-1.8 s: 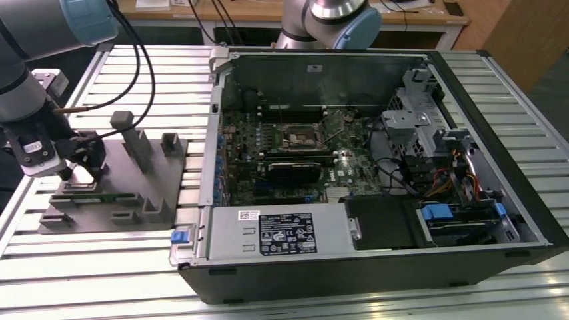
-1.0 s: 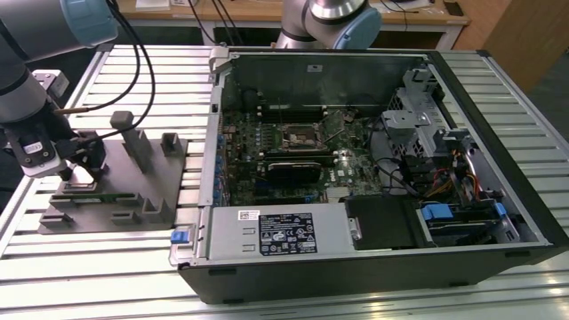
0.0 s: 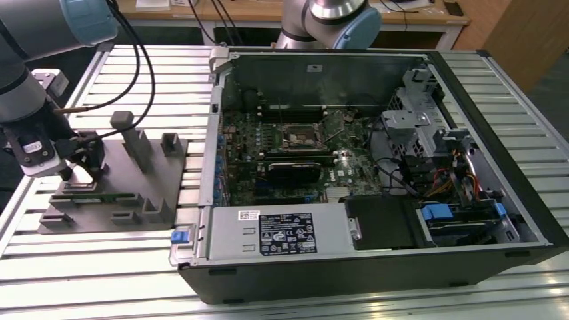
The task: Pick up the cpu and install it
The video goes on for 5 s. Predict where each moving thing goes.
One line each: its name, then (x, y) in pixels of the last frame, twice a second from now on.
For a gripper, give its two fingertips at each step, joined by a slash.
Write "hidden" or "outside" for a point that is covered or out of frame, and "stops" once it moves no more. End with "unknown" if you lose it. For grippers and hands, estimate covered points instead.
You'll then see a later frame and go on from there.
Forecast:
silver square CPU: (82, 178) (80, 176) (79, 175) (78, 173) (76, 171) (76, 170) (75, 169) (73, 168) (72, 166) stops
black two-finger gripper: (68, 178)/(97, 175) (66, 176)/(96, 174) (65, 175)/(95, 172) (63, 173)/(94, 171) (62, 171)/(93, 170) (61, 171)/(92, 168) (59, 170)/(91, 167) (58, 169)/(89, 166) (57, 167)/(88, 165) stops

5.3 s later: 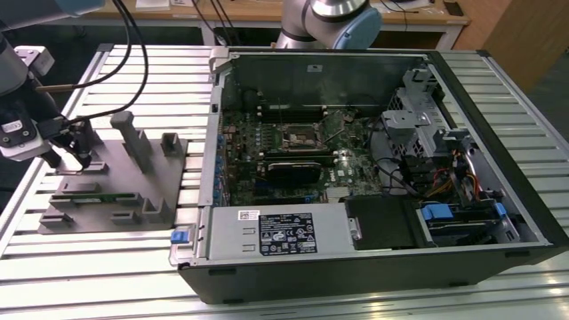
silver square CPU: (68, 163) (68, 161) (67, 160) (65, 158) (63, 157) (62, 155) (60, 153) (58, 150) (56, 148) (55, 146) (53, 143)
black two-finger gripper: (54, 164)/(85, 162) (53, 162)/(85, 160) (51, 161)/(83, 159) (50, 159)/(82, 158) (48, 158)/(81, 156) (47, 156)/(80, 154) (45, 154)/(78, 152) (43, 151)/(77, 149) (41, 149)/(75, 147) (39, 147)/(73, 145) (37, 144)/(71, 142)

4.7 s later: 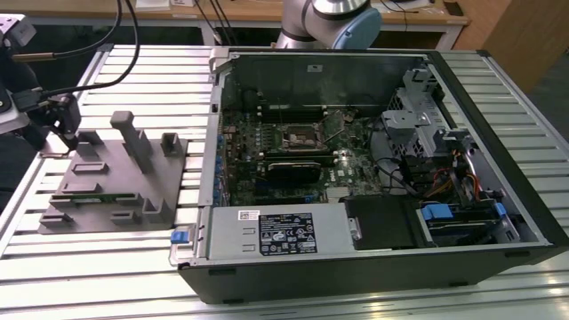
silver square CPU: (54, 145) (52, 142) (50, 139) (47, 137) (44, 134) (41, 130) (37, 125) (33, 120) (28, 115) (23, 109) (19, 102)
black two-finger gripper: (38, 146)/(72, 144) (36, 144)/(70, 141) (33, 141)/(68, 138) (30, 138)/(66, 136) (27, 135)/(64, 133) (24, 131)/(61, 129) (20, 126)/(57, 124) (15, 121)/(53, 119) (10, 116)/(49, 114) (6, 110)/(44, 108) (0, 103)/(39, 101)

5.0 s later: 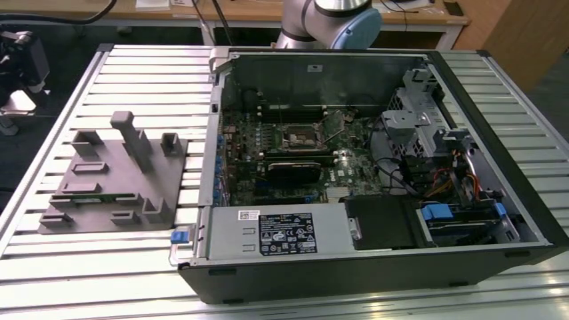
silver square CPU: (19, 102) (13, 96) (9, 90) (10, 87) (16, 86) (22, 86) (30, 86) (38, 85) (46, 85) (54, 85) (62, 85)
black two-finger gripper: (0, 103)/(39, 101) (0, 97)/(34, 95) (0, 90)/(30, 89) (0, 88)/(32, 86) (1, 87)/(37, 85) (4, 87)/(44, 85) (11, 87)/(52, 85) (18, 86)/(59, 85) (27, 86)/(67, 85) (35, 86)/(75, 85) (43, 86)/(83, 84)

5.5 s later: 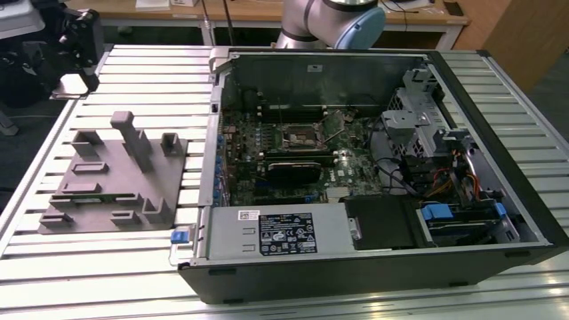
silver square CPU: (70, 85) (79, 85) (88, 84) (97, 84) (105, 84) (114, 84) (122, 84) (130, 84) (139, 84) (148, 84) (158, 84)
black two-finger gripper: (52, 86)/(92, 84) (60, 86)/(100, 84) (68, 85)/(108, 84) (77, 85)/(117, 84) (86, 85)/(125, 84) (95, 85)/(134, 84) (103, 85)/(142, 84) (112, 85)/(150, 84) (120, 85)/(158, 84) (130, 85)/(166, 84) (140, 85)/(176, 84)

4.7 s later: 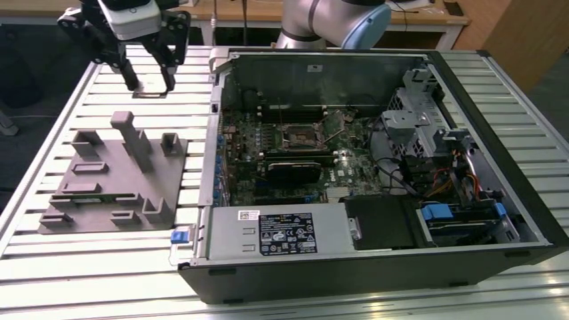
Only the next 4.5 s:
silver square CPU: (151, 84) (162, 84) (173, 84) (183, 84) (193, 84) (202, 83) (211, 82) (220, 80) (227, 78) (231, 76)
black two-finger gripper: (133, 85)/(170, 84) (144, 85)/(181, 84) (155, 85)/(192, 84) (166, 85)/(202, 84) (175, 84)/(212, 84) (185, 84)/(221, 83) (194, 83)/(230, 82) (202, 81)/(238, 80) (209, 79)/(246, 78) (213, 77)/(250, 76)

